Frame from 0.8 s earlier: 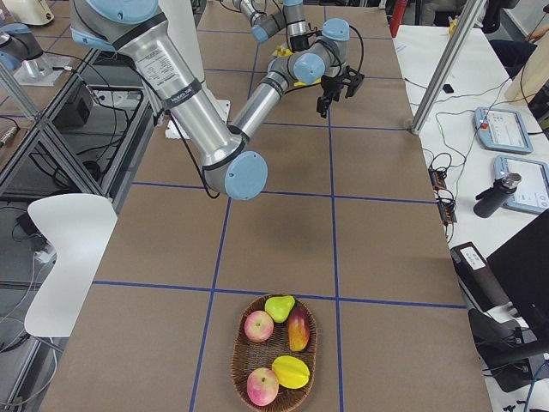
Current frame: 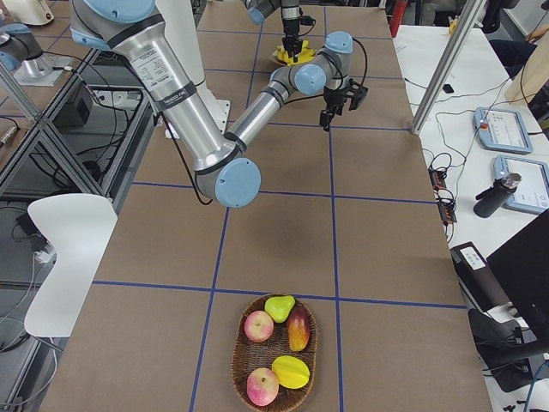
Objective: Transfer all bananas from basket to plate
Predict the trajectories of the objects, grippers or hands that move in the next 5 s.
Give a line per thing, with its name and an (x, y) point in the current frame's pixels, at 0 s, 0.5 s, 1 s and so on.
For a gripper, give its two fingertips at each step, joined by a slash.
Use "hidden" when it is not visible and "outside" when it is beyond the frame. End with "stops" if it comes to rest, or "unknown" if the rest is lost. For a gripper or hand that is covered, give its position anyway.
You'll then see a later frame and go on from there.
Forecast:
robot's left gripper: (291, 60)/(295, 61) (293, 57)/(299, 57) (297, 56)/(304, 56) (299, 55)/(306, 55) (299, 57)/(306, 57) (297, 58)/(304, 58) (295, 60)/(302, 60) (292, 60)/(299, 60) (286, 57)/(298, 57) (284, 48)/(299, 48) (296, 28)/(305, 29)
robot's right gripper: (338, 116)/(327, 130) (338, 116)/(327, 131) (338, 116)/(327, 131) (338, 117)/(326, 132) (338, 118)/(326, 133) (337, 122)/(326, 137) (334, 139)/(326, 156) (334, 148)/(328, 166) (337, 147)/(330, 165) (340, 153)/(333, 172) (338, 175)/(333, 197)

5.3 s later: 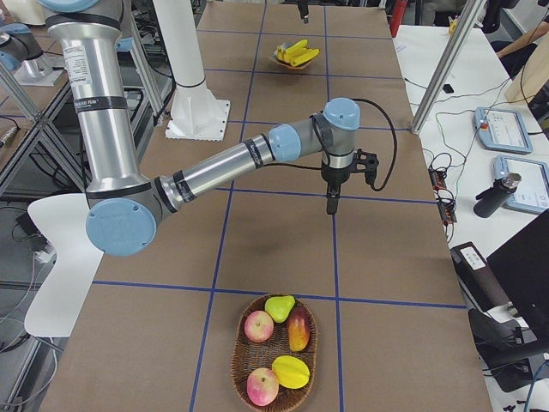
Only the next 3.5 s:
robot's left gripper: (302, 18)/(306, 23) (309, 6)/(307, 13) (315, 0)/(312, 7) outside/(315, 1) outside/(315, 1) outside outside outside
robot's right gripper: (334, 188)/(331, 211) (320, 213)/(320, 240) (310, 226)/(310, 254) (309, 228)/(309, 256) (309, 227)/(309, 255) (309, 232)/(310, 261) (310, 239)/(310, 267) (308, 239)/(308, 267)

